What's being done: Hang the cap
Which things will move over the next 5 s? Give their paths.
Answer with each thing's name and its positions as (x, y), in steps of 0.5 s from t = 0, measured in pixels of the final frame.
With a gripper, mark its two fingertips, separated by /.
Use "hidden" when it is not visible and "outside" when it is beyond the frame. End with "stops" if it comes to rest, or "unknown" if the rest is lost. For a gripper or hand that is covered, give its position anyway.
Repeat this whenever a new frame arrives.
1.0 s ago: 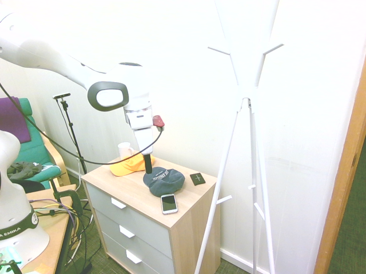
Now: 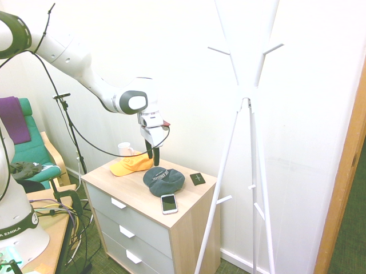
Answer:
gripper: (157, 165)/(152, 158) (163, 173)/(156, 167) (167, 179)/(160, 174) (167, 182)/(161, 178) (166, 182)/(163, 181) (166, 180)/(166, 180) (168, 179)/(168, 179) (170, 181)/(168, 179) (174, 187)/(168, 181) stops

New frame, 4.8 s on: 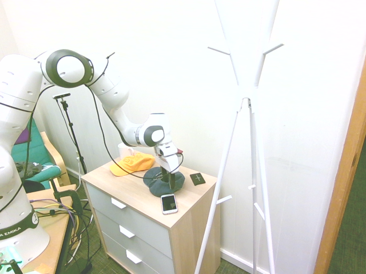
dark blue baseball cap: (164, 182) (164, 182) (164, 182) (168, 168) (173, 154) (165, 112) (158, 63) (185, 55) (197, 67) (202, 81) (209, 86)
gripper: (173, 189)/(167, 183) (172, 187)/(168, 184) (171, 186)/(170, 185) (170, 178)/(170, 178) (169, 144)/(169, 144) (162, 79)/(162, 79) (156, 26)/(156, 26) (176, 9)/(176, 9) (201, 25)/(201, 25) (199, 49)/(199, 49) (197, 48)/(197, 52)

